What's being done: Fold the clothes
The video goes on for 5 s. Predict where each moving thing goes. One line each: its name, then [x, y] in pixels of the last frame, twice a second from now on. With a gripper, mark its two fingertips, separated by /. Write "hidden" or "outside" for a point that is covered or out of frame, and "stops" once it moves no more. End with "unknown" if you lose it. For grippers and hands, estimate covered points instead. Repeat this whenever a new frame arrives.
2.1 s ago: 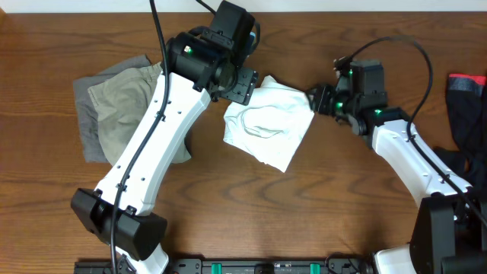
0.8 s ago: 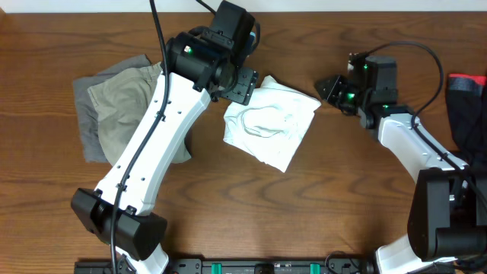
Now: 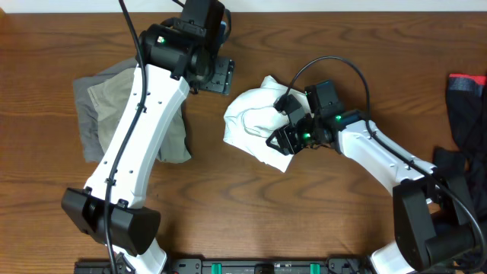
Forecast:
robot's right gripper: [267, 143]/[279, 135] [272, 142]/[283, 135] [268, 145]/[272, 142] [282, 138]/[282, 138] [263, 146]/[273, 134] [265, 151]/[268, 146] [262, 144]/[270, 134] [260, 151]/[266, 142] [257, 150]/[264, 137] [258, 149]/[263, 141] [268, 142]/[268, 142]

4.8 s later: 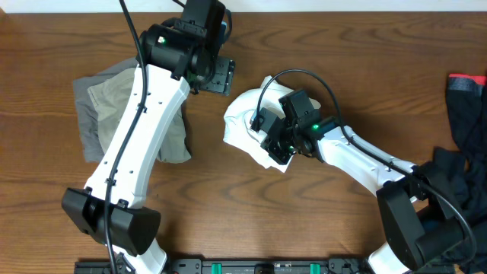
white t-shirt: [269, 123] [270, 124] [275, 129] [275, 129] [275, 129] [275, 129] [275, 129] [277, 128] [282, 125] stops
robot's left gripper: [193, 73]/[223, 79] [193, 72]/[224, 79] [193, 72]/[224, 78] [196, 74]/[226, 80] [196, 74]/[226, 80] [197, 74]/[227, 80] [197, 73]/[227, 80] [201, 80]/[231, 87] [220, 125]/[247, 131] [234, 137]/[259, 147] [235, 134]/[245, 139]
robot's right gripper: [262, 146]/[262, 146] [285, 130]/[285, 130] [301, 159]/[301, 159] [293, 116]/[309, 111] [293, 121]/[310, 124] [311, 97]/[317, 99] [311, 109]/[323, 115] [316, 92]/[316, 92] [323, 80]/[334, 87] [309, 98]/[317, 100] [304, 130]/[312, 131]

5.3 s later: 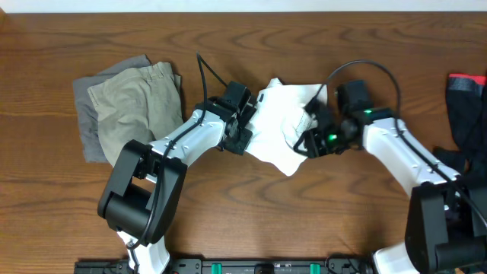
white t-shirt: [285, 125] [285, 126] [285, 126] [285, 126] [289, 127] [291, 127] [290, 128] [295, 135] [301, 145] [305, 148] [309, 150]
robot's left gripper: [236, 142]/[241, 144] [233, 140]/[244, 146] [226, 137]/[245, 146] [234, 93]/[259, 106] [232, 116]/[255, 126] [225, 133]/[249, 143] [225, 106]/[254, 118] [233, 92]/[264, 105] [256, 113]/[280, 121] [278, 129]/[297, 139] [295, 138]/[296, 138]
robot's right gripper: [295, 149]/[303, 147] [311, 167]/[311, 167] [314, 154]/[316, 153] [311, 111]/[318, 112] [330, 117]/[330, 117] [322, 99]/[322, 99] [293, 128]/[293, 128] [302, 145]/[302, 145] [314, 129]/[321, 127] stops

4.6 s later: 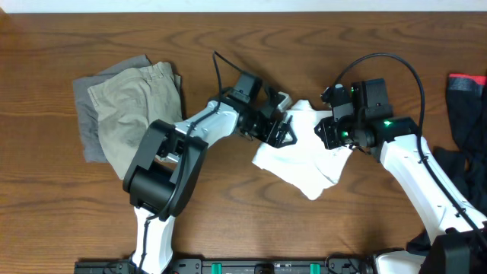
white t-shirt: [306, 148] [310, 151] [314, 153] [312, 153] [312, 153] [309, 147] [271, 119] [183, 94] [149, 106] [135, 111] [135, 111]
folded khaki shorts: [138, 118] [138, 118] [138, 118] [138, 118] [138, 118] [138, 118] [138, 118] [136, 120] [129, 123] stops
robot's left gripper: [282, 132]/[297, 141] [295, 138]/[296, 138] [295, 138]/[296, 139] [285, 133]/[304, 144] [297, 141]/[313, 147] [309, 146]/[310, 146] [268, 100]/[269, 100] [157, 98]/[158, 97] [109, 116]/[110, 115] [78, 122]/[109, 105] [116, 84]/[117, 84]
robot's right gripper: [315, 130]/[321, 128] [315, 130]/[322, 129] [318, 145]/[318, 145] [317, 150]/[317, 150] [317, 149]/[317, 149] [317, 149]/[317, 149] [321, 121]/[321, 121] [323, 117]/[323, 117] [323, 118]/[323, 118] [323, 118]/[323, 118] [325, 109]/[326, 109]

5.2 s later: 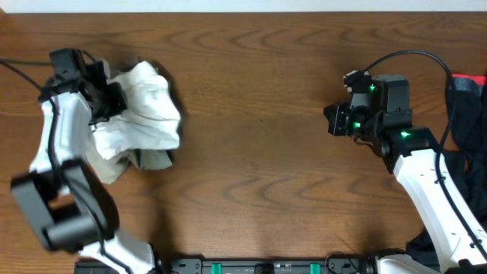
white t-shirt: [135, 111] [133, 111] [132, 114] [132, 118] stops
robot's left gripper: [118, 106]/[118, 105] [118, 111]/[119, 110] [101, 115]/[111, 109] [115, 159]/[117, 157] [103, 125]/[116, 116] [66, 158]/[116, 140] [69, 154]/[118, 136] stops
robot's right gripper: [325, 111]/[326, 111] [325, 112]/[326, 112] [325, 112]/[326, 112] [325, 113]/[326, 113] [330, 99]/[338, 98] [347, 120]/[393, 102] [344, 134]/[387, 118] [352, 127]/[397, 115] [369, 150]/[415, 150] [360, 151]/[401, 153] [360, 151]/[401, 153]

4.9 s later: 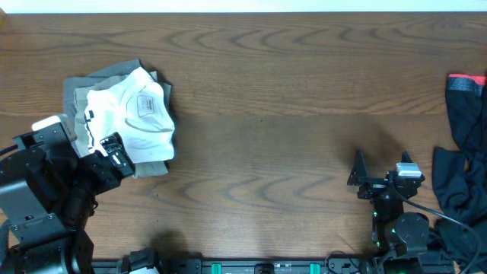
robot's left gripper: [70, 154]/[118, 136] [70, 154]/[118, 136] [64, 160]/[116, 146] [88, 158]/[135, 150] [121, 156]/[160, 151] [128, 157]/[167, 153] stops

